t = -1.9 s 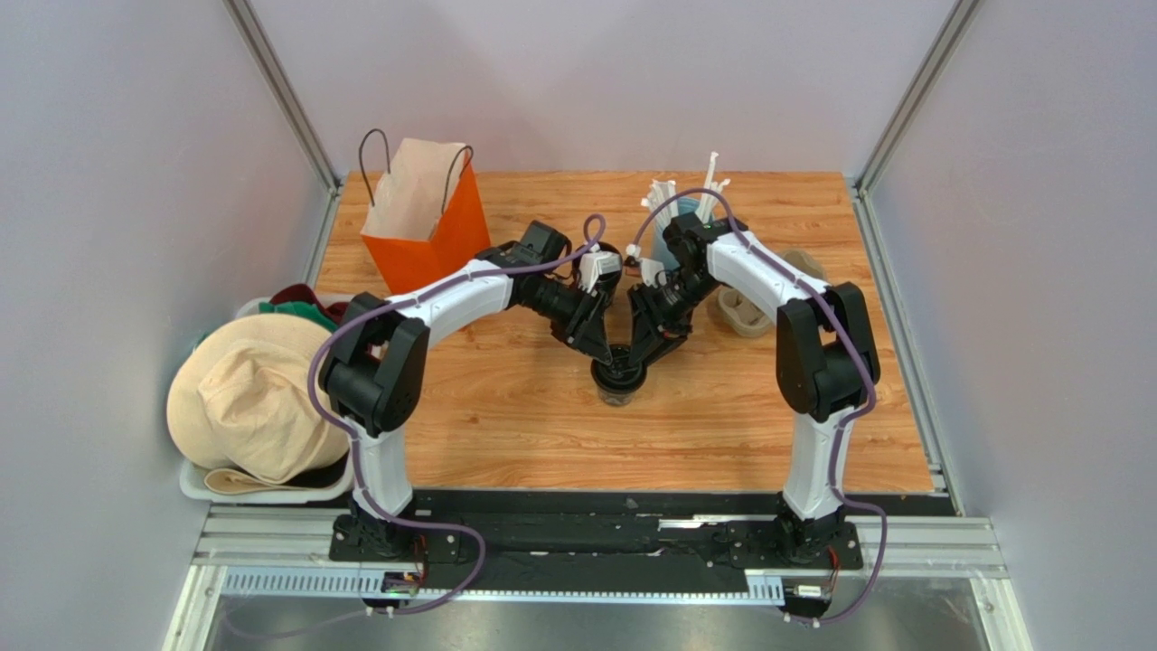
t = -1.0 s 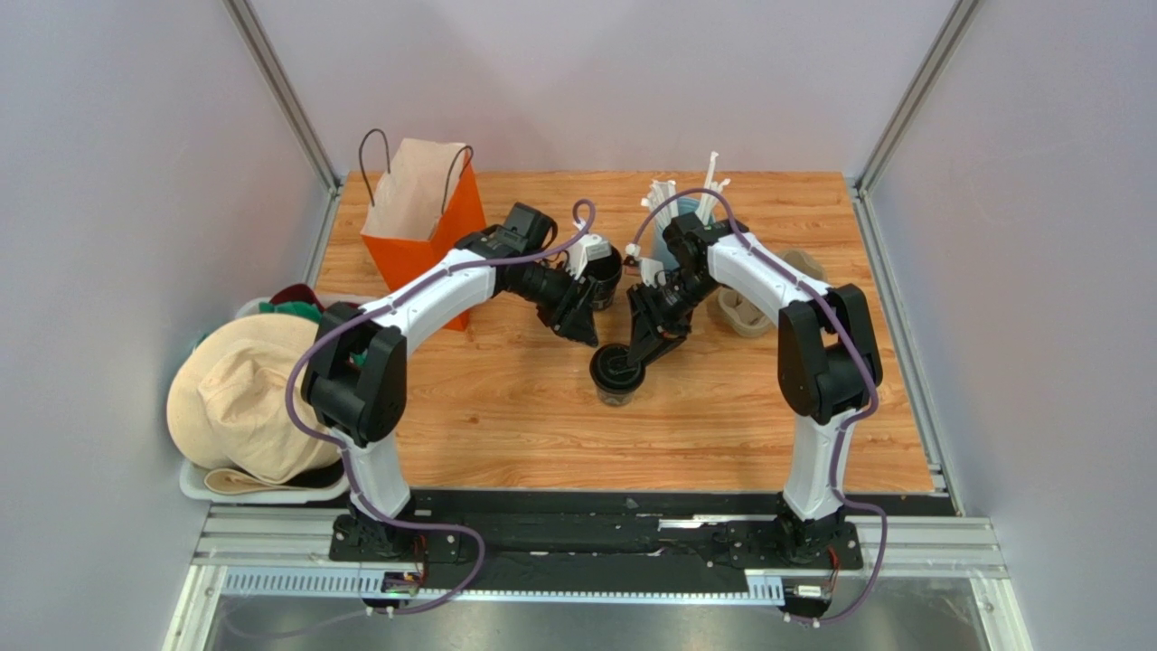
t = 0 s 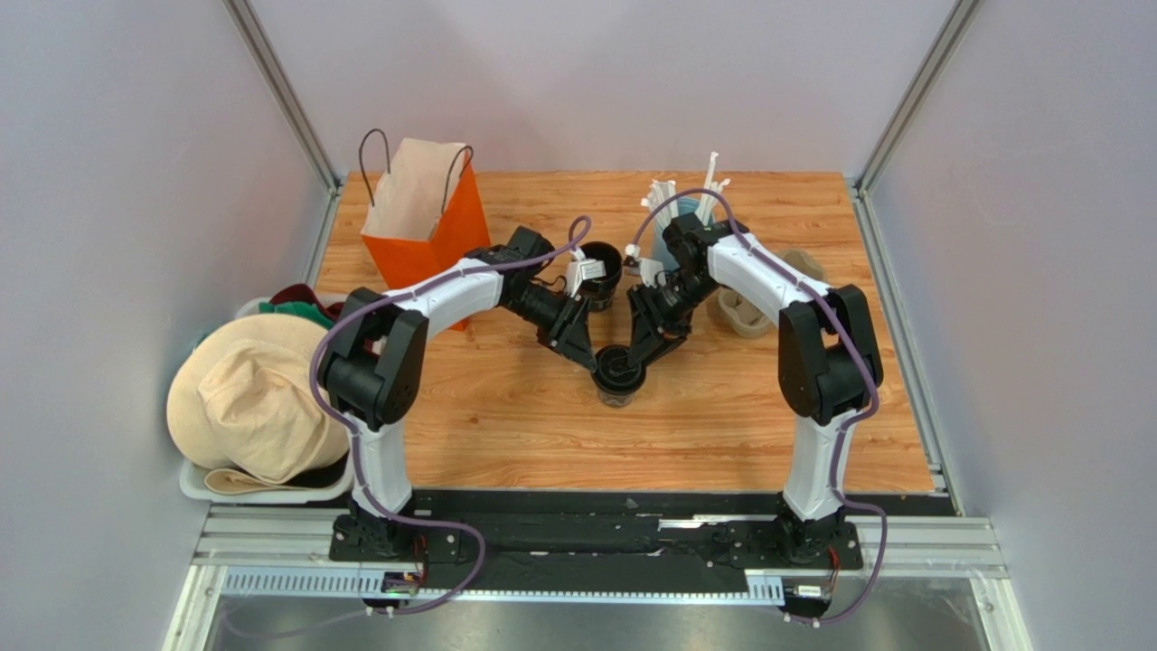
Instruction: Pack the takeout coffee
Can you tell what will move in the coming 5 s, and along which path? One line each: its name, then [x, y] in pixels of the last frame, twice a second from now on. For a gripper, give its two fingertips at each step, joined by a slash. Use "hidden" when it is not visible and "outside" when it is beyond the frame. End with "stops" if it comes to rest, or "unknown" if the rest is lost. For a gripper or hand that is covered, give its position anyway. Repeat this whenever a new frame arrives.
robot's left gripper: [591, 367]/[597, 370] [597, 371]/[599, 371] [599, 373]/[602, 373] [603, 379]/[605, 379] [592, 362]/[599, 364] [588, 365]/[596, 370] [597, 367]/[605, 373] [597, 370]/[604, 374] [599, 374]/[605, 377] [594, 366]/[602, 370] [586, 342]/[595, 351]

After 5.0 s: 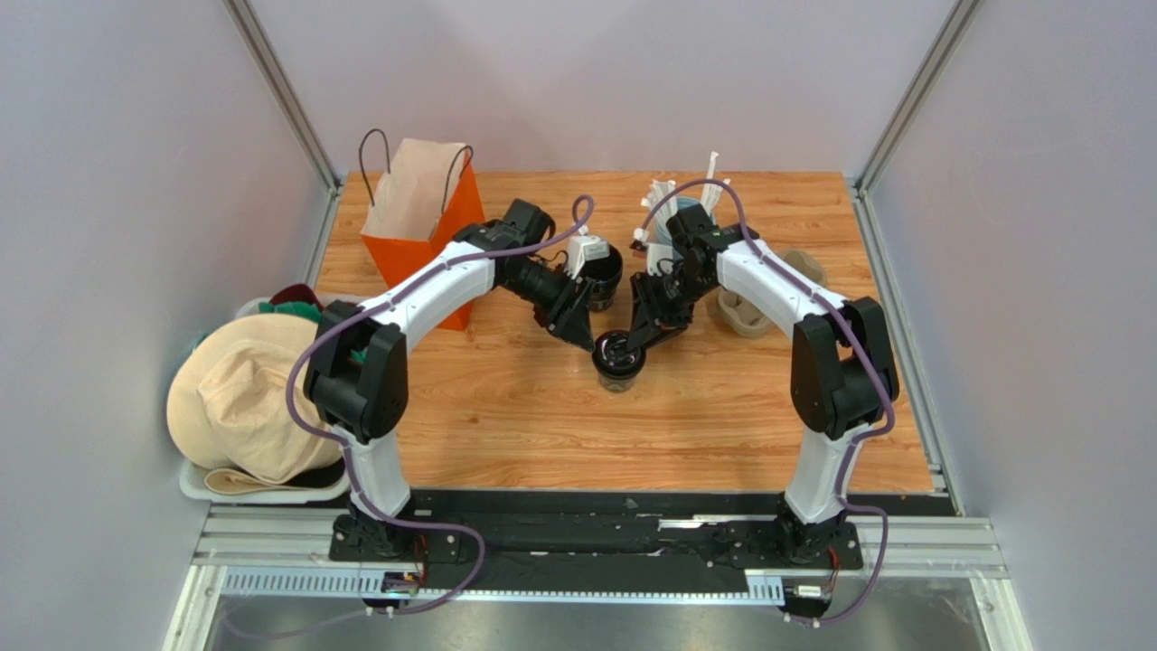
dark coffee cup with black lid: [618, 360] [616, 360] [622, 356] [624, 358] [624, 358] [624, 358] [624, 359] [622, 358] [624, 331] [625, 300] [637, 284]
robot's left gripper: [586, 340]/[595, 350] [569, 327]/[579, 339] [567, 329]/[576, 340] [564, 329]/[574, 340] [510, 264]/[530, 288] [471, 260]/[502, 292] [466, 259]/[499, 292] [459, 255]/[495, 286] [406, 196]/[455, 227] [420, 196]/[458, 219] [432, 204]/[455, 218]
robot's right gripper: [630, 348]/[640, 347] [630, 345]/[641, 344] [635, 341]/[655, 337] [636, 329]/[648, 326] [641, 327]/[648, 323] [635, 333]/[646, 325] [638, 338]/[641, 336] [637, 339]/[638, 338] [640, 306]/[641, 305] [647, 275]/[648, 274] [664, 264]/[665, 263]

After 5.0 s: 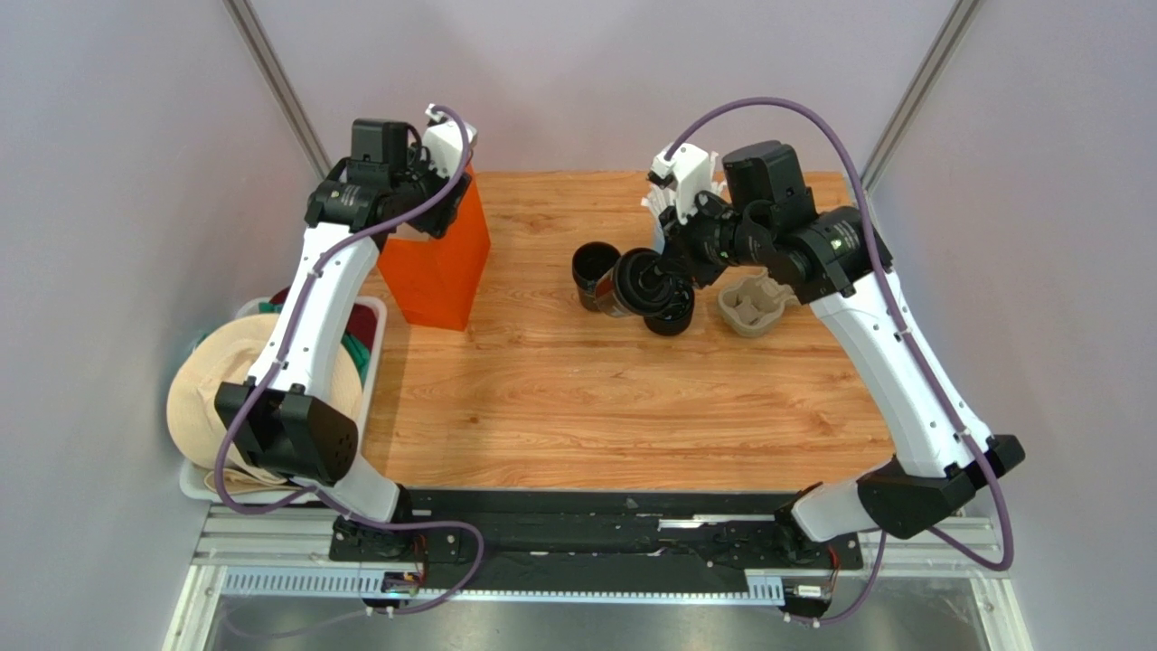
dark coffee cup with black lid: [636, 284] [643, 280] [653, 271] [670, 241] [661, 215] [647, 190] [624, 196] [616, 213] [580, 231] [533, 274] [508, 303]
orange paper bag: [427, 231] [429, 233] [437, 234] [455, 256] [496, 286] [514, 306] [527, 328] stops
robot's left gripper: [432, 202]/[454, 217] [445, 224]/[452, 228] [453, 232]/[453, 232] [457, 251]/[457, 251] [482, 287]/[482, 287] [501, 312]/[501, 312] [508, 327]/[510, 328] [512, 333]/[524, 362] [472, 271]/[497, 316] [438, 234]/[474, 277] [473, 228]/[495, 260]
robot's right gripper: [663, 264]/[664, 263] [672, 261]/[673, 260] [680, 254]/[681, 253] [702, 227]/[703, 227] [696, 201]/[697, 200] [685, 177]/[686, 177] [665, 182]/[666, 181] [657, 196]/[658, 195] [616, 222]/[616, 221] [549, 263]/[550, 262] [533, 280]/[534, 280]

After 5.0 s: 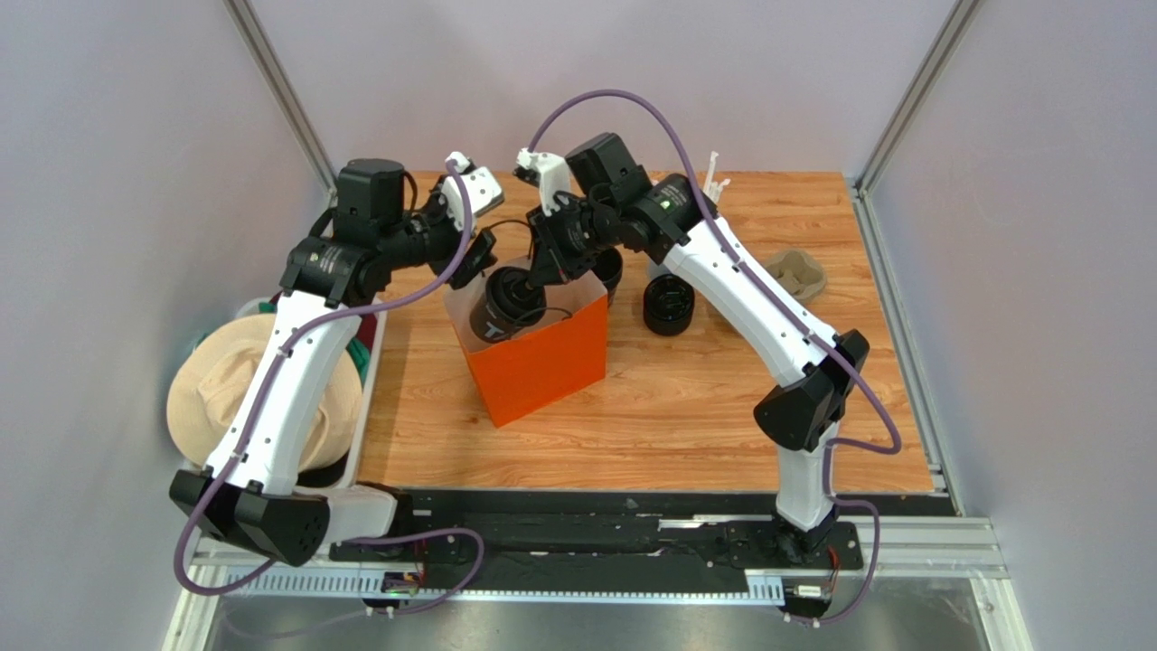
dark coffee cup with black lid: [508, 304] [506, 322] [503, 335] [503, 333] [507, 325] [494, 336] [490, 356] [496, 369] [500, 375] stops
orange paper bag: [528, 333] [524, 333] [513, 333] [515, 343] [514, 345] [512, 345] [515, 350] [515, 351] [517, 355] stops
robot's left gripper: [475, 229]/[495, 258] [487, 237]/[487, 237] [475, 249]/[475, 249] [474, 258]/[474, 258] [471, 253]/[471, 253] [467, 252]/[467, 252] [465, 249]/[465, 249] [460, 246]/[460, 246] [460, 255]/[460, 255] [456, 259]/[456, 259] [453, 268]/[453, 268]
robot's right gripper: [533, 281]/[534, 280] [530, 301]/[530, 300] [528, 315]/[529, 315] [526, 312]/[527, 311] [531, 306]/[532, 305] [514, 308]/[515, 307] [506, 340]/[507, 339] [514, 358]/[514, 358] [520, 368]/[520, 367] stops

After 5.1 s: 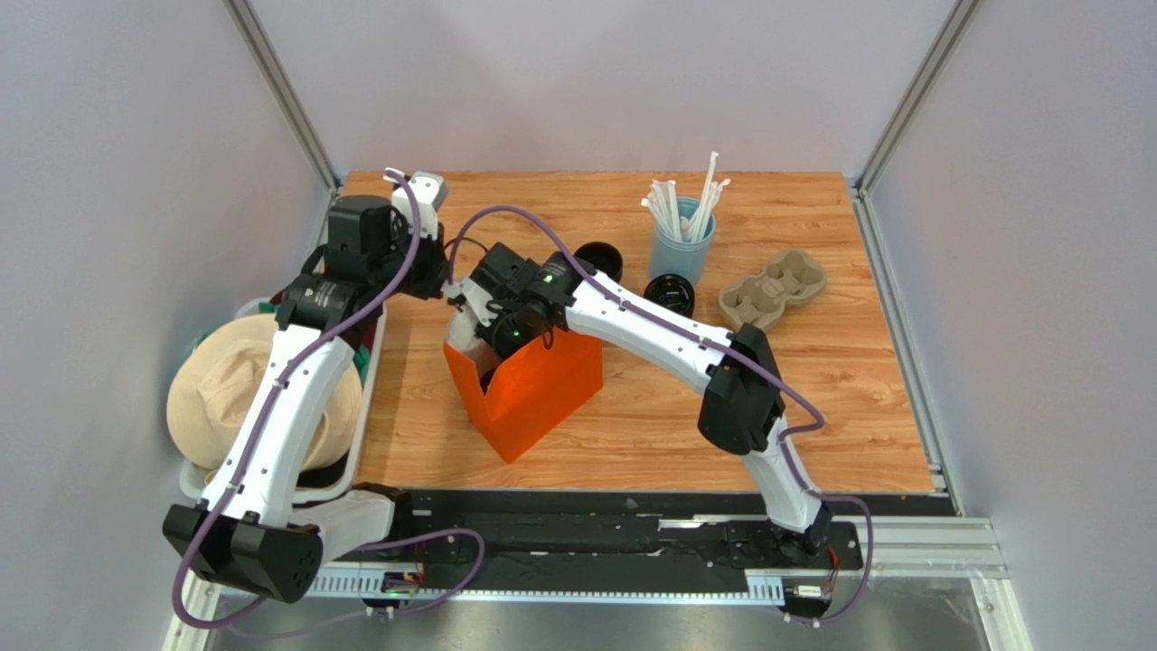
robot's left gripper: [453, 268]/[453, 268] [454, 270]/[454, 270] [457, 268]/[457, 268] [464, 259]/[465, 260] [462, 257]/[474, 261] [453, 254]/[482, 264] [458, 254]/[498, 272] [480, 251]/[499, 262] [497, 239]/[513, 250] [493, 237]/[520, 255] [475, 216]/[512, 243]
robot's right gripper: [518, 376]/[518, 375] [517, 382]/[527, 367] [519, 387]/[538, 358] [518, 386]/[539, 349] [517, 375]/[538, 330] [523, 353]/[541, 301] [615, 216]/[654, 180] [668, 208]/[704, 189] [667, 213]/[691, 201] [669, 218]/[692, 206] [675, 228]/[691, 219]

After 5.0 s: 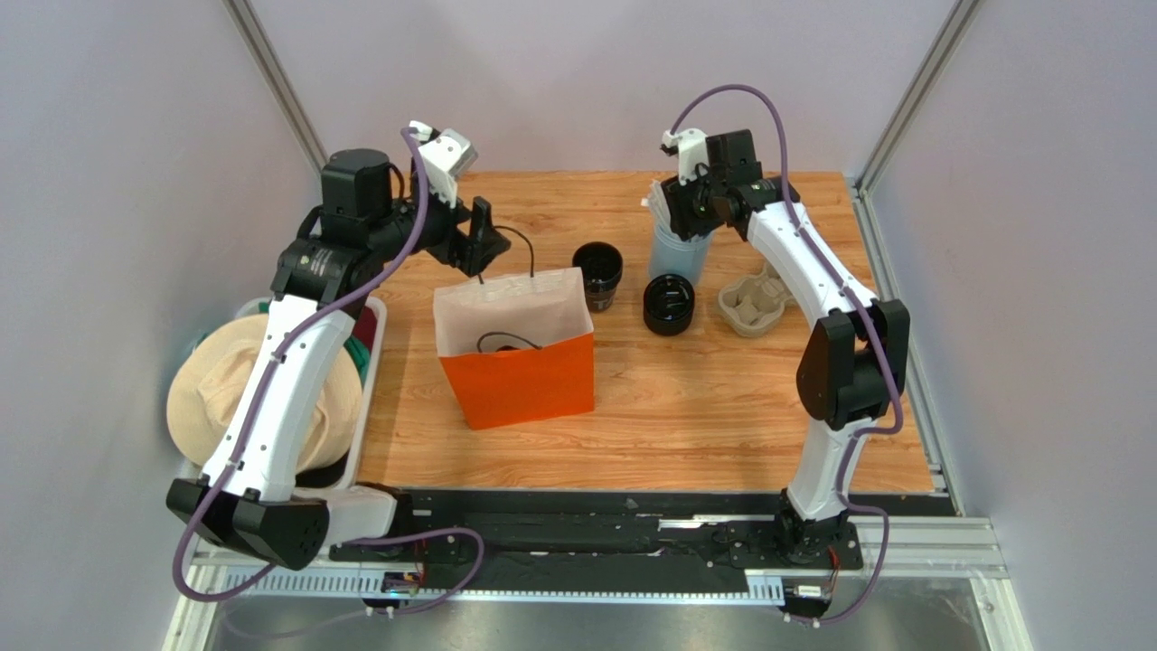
white wrapped straw: hidden hidden [694, 213] [677, 187] [612, 233] [552, 318] [555, 338] hidden hidden hidden hidden
robot's left gripper: [474, 215]/[511, 242] [463, 210]/[502, 239] [460, 211]/[500, 239] [450, 211]/[492, 240] [404, 214]/[452, 237] [401, 224]/[450, 246] [401, 222]/[449, 245] [401, 222]/[452, 247] [368, 219]/[427, 243] [265, 205]/[345, 220] [263, 215]/[344, 229]
robot's right gripper: [675, 228]/[691, 220] [685, 225]/[686, 224] [692, 197]/[693, 196] [694, 164]/[696, 163] [635, 218]/[636, 216] [564, 297]/[565, 296] [553, 319]/[555, 314] [556, 320]/[574, 276] [704, 195]/[766, 158] [818, 171]/[901, 158] [843, 169]/[930, 162]

